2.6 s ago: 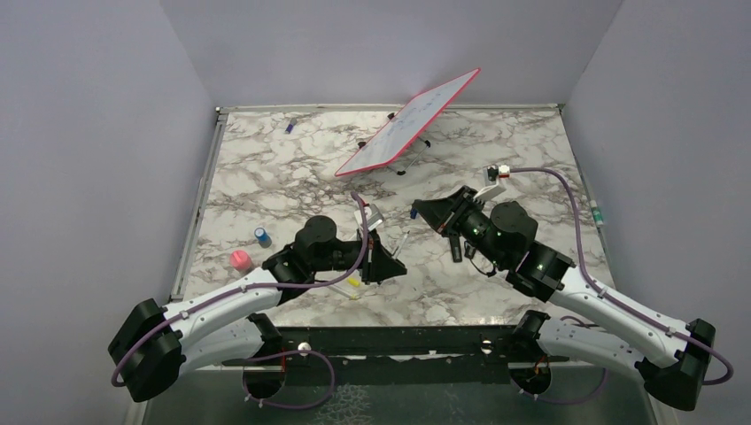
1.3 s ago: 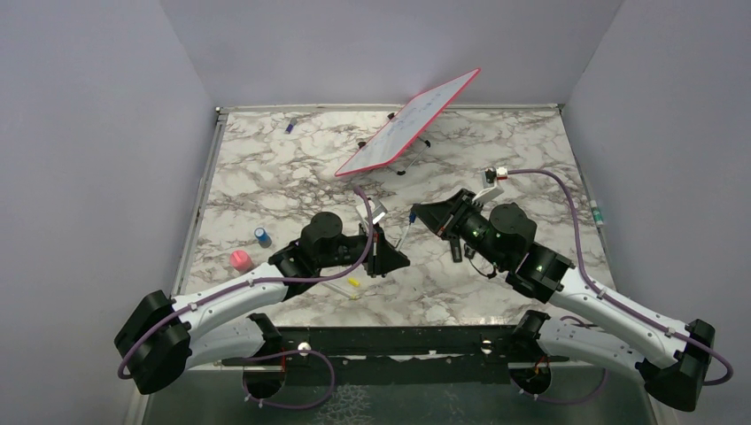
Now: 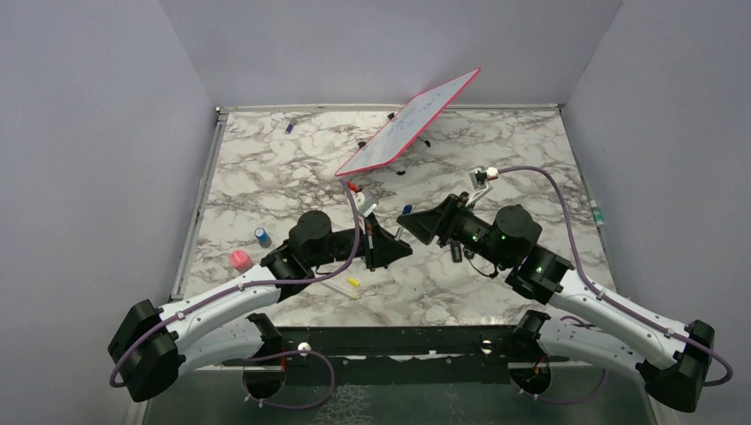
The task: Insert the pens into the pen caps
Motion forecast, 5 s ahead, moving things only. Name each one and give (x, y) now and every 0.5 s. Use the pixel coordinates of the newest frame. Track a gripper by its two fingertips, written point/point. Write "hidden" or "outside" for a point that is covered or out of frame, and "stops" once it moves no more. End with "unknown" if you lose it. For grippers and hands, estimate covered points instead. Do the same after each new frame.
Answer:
white pen with blue tip: (397, 236) (398, 238) (400, 240) (403, 239) (398, 246) (388, 262) (401, 259) (427, 263) (437, 267) stops
blue pen cap: (406, 210) (409, 213) (412, 216) (416, 215) (411, 222) (397, 239) hidden (436, 241) (446, 245) hidden hidden
robot's left gripper: (412, 249)/(413, 250) (413, 257)/(414, 257) (415, 253)/(415, 253) (421, 240)/(421, 241) (418, 244)/(419, 244) (395, 266)/(395, 267) (409, 258)/(411, 258) (417, 257)/(425, 257) (374, 252)/(395, 253) (331, 237)/(353, 237) (336, 245)/(347, 245)
robot's right gripper: (399, 217)/(411, 215) (401, 203)/(408, 201) (402, 210)/(404, 209) (407, 198)/(409, 198) (409, 212)/(414, 210) (427, 220)/(443, 223) (442, 224)/(459, 229) (449, 232)/(466, 238) (445, 244)/(462, 249) (438, 247)/(455, 253) (437, 247)/(454, 252)

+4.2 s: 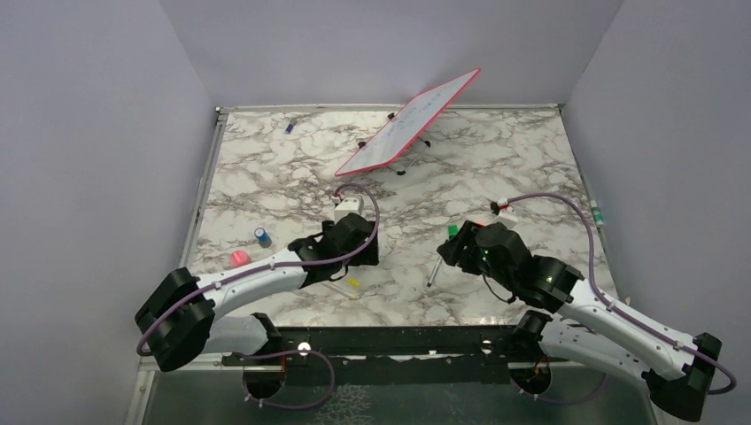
white pen with green tip: hidden hidden hidden hidden (365, 237) (370, 240) (379, 245) (385, 248) (382, 247) (362, 229) (322, 207)
robot's left gripper: (348, 248)/(376, 249) (331, 241)/(347, 241) (338, 246)/(345, 247) (343, 243)/(348, 244) (348, 244)/(348, 244) (385, 252)/(385, 252) (392, 252)/(392, 252) (393, 249)/(396, 252) (397, 250)/(398, 251) (380, 235)/(382, 236) (329, 203)/(331, 204)
robot's right gripper: (440, 247)/(457, 252) (438, 247)/(455, 252) (437, 247)/(454, 252) (438, 246)/(455, 251) (423, 247)/(439, 248) (398, 236)/(413, 239) (389, 229)/(396, 231) (384, 227)/(386, 228) (377, 228)/(378, 228) (378, 233)/(387, 229) (379, 249)/(394, 246)

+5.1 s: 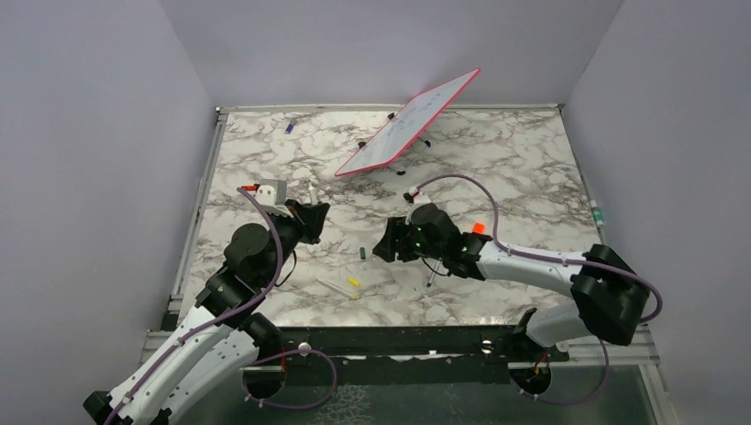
white pen with green tip: (313, 203) (309, 204) (311, 206) (314, 207) (317, 209) (320, 211) (341, 219) (370, 221) (378, 225) stops
green pen cap: (363, 252) hidden hidden hidden hidden hidden hidden (402, 193) (391, 190) (385, 192) (384, 193)
robot's left gripper: (325, 203)/(327, 203) (319, 203)/(321, 203) (320, 204)/(321, 204) (322, 206)/(324, 206) (325, 208)/(327, 208) (329, 210)/(331, 210) (352, 219)/(354, 220) (384, 223)/(385, 224) (394, 231)/(394, 232) stops
robot's right gripper: (374, 250)/(391, 247) (358, 251)/(373, 248) (358, 252)/(366, 250) (382, 265)/(385, 265) (392, 280)/(400, 278) (396, 278)/(399, 278) (414, 239)/(417, 239) (406, 187)/(410, 187) (390, 181)/(393, 180) (385, 184)/(388, 184) (384, 187)/(386, 187)

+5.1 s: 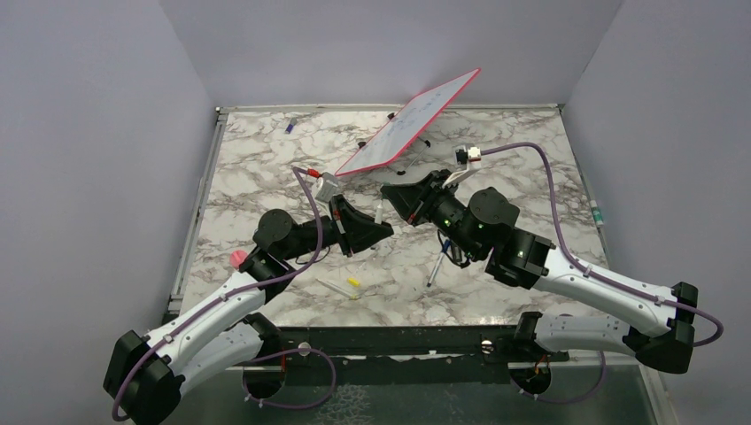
white pen with green tip: (377, 222) (376, 223) (376, 224) (375, 228) (374, 232) (374, 232) (373, 232) (372, 229) (373, 237) (375, 239) (379, 237)
green pen cap: (384, 194) (381, 195) (379, 197) (379, 200) (380, 207) (380, 207) (379, 207) (377, 204) (378, 216) (383, 220) (391, 217)
robot's left gripper: (393, 227)/(393, 228) (392, 232)/(393, 233) (391, 230)/(392, 231) (391, 231)/(392, 233) (391, 238)/(391, 239) (391, 236)/(391, 238) (390, 235)/(390, 236) (389, 232)/(389, 234) (390, 243)/(390, 245) stops
robot's right gripper: (384, 187)/(387, 187) (380, 187)/(383, 187) (379, 189)/(382, 189) (379, 196)/(382, 195) (379, 201)/(381, 200) (379, 203)/(381, 202) (378, 205)/(380, 204) (379, 228)/(389, 214) (375, 211)/(385, 197) (372, 207)/(374, 205) (382, 209)/(382, 206)

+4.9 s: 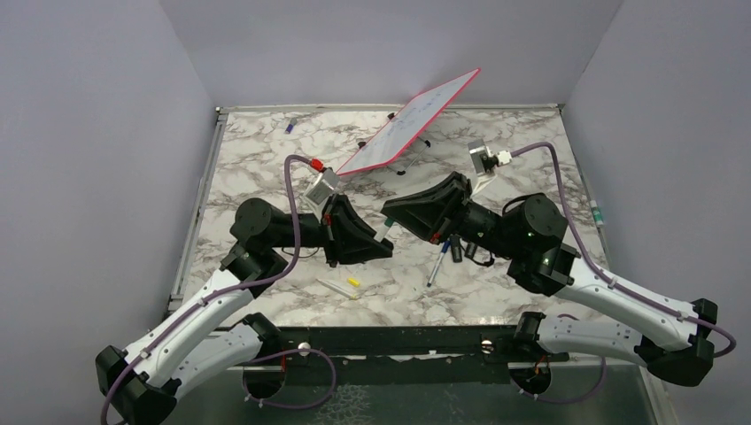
white pen with green tip: (378, 239) (386, 229) (390, 225) (388, 225) (390, 222) (388, 222) (378, 236) (375, 249) (385, 259) (410, 264) hidden
green pen cap: (390, 220) (399, 208) (402, 202) (403, 202) (405, 201) (402, 203) (389, 216) (382, 228) (388, 239) (411, 244) (427, 244)
robot's left gripper: (393, 246)/(392, 248) (401, 234)/(401, 236) (405, 230)/(404, 231) (402, 230)/(402, 232) (405, 222)/(405, 224) (406, 220)/(406, 222) (386, 250)/(387, 252) (385, 262)/(386, 263) (385, 258)/(388, 258) (372, 249)/(391, 245) (332, 277)/(351, 270)
robot's right gripper: (381, 210)/(382, 208) (386, 200)/(387, 197) (389, 195)/(390, 193) (391, 201)/(391, 199) (392, 194)/(393, 192) (394, 192)/(394, 190) (392, 232)/(408, 223) (422, 227)/(436, 219) (424, 233)/(439, 228) (423, 239)/(439, 235) (406, 264)/(424, 257)

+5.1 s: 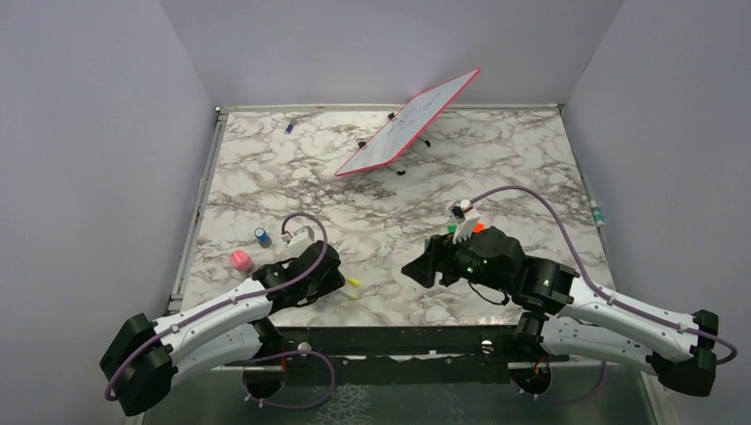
white pen with yellow tip: (338, 288) (338, 288) (338, 288) (340, 286) (342, 285) hidden (397, 254) (398, 258) (398, 259) (394, 255) (388, 249)
robot's left gripper: (328, 286)/(343, 278) (322, 294)/(337, 286) (333, 286)/(339, 284) (341, 281)/(351, 279) (344, 291)/(347, 291) (356, 268)/(356, 268) (398, 261)/(398, 261) (401, 267)/(401, 267) (404, 264)/(406, 267) (410, 260)/(411, 261) (396, 249)/(397, 249)
robot's right gripper: (403, 267)/(421, 261) (394, 272)/(412, 265) (395, 274)/(413, 267) (399, 272)/(416, 265) (399, 272)/(416, 266) (400, 270)/(418, 267) (399, 247)/(417, 249) (399, 238)/(410, 241) (399, 238)/(402, 239) (395, 239)/(398, 239) (394, 242)/(407, 245)

